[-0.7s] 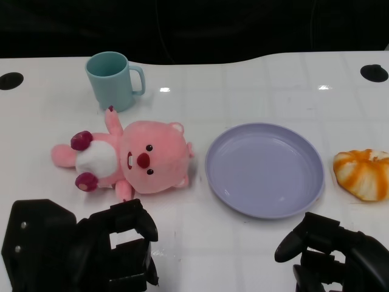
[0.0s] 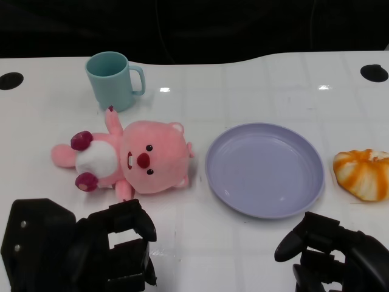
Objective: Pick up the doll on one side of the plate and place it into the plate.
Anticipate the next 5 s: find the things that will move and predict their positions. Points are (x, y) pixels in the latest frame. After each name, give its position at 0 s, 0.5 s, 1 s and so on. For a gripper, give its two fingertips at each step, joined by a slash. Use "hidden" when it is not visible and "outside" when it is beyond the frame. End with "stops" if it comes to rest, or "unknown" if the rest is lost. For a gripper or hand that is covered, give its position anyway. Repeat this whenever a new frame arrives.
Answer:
left gripper: (154, 284)/(154, 240) (154, 283)/(155, 239) (152, 269)/(154, 222) (146, 239)/(150, 183) (141, 208)/(147, 144) (134, 188)/(142, 120) (126, 185)/(133, 120) (118, 181)/(125, 123) (113, 172)/(119, 134) (111, 170)/(115, 138) (112, 173)/(115, 138)
right gripper: (295, 266)/(277, 260) (295, 266)/(277, 260) (295, 266)/(276, 260) (294, 266)/(276, 260) (293, 267)/(275, 260) (293, 268)/(275, 261) (293, 270)/(276, 264) (294, 272)/(276, 266) (294, 274)/(276, 267) stops

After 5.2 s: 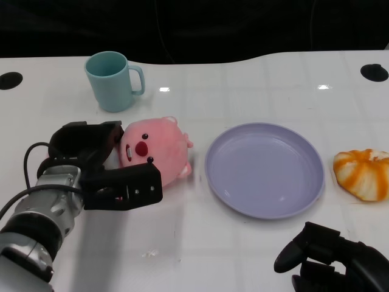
pink plush doll: (128, 156) (130, 155) (140, 152) (183, 146) (226, 140) (245, 146) (258, 156) (265, 154) (265, 151) stops
left gripper: (114, 174)/(117, 137) (117, 173)/(117, 135) (128, 170)/(125, 131) (170, 162)/(169, 122) (212, 155)/(213, 114) (228, 156)/(234, 111) (237, 159)/(250, 110) (241, 157)/(253, 94) (229, 164)/(234, 93) (219, 176)/(221, 111) (209, 207)/(216, 160)
right gripper: (294, 276)/(276, 270) (293, 274)/(275, 268) (292, 273)/(275, 266) (292, 276)/(275, 270) (292, 279)/(275, 273) (291, 281)/(273, 275) (288, 282)/(271, 277) (290, 282)/(272, 276) stops

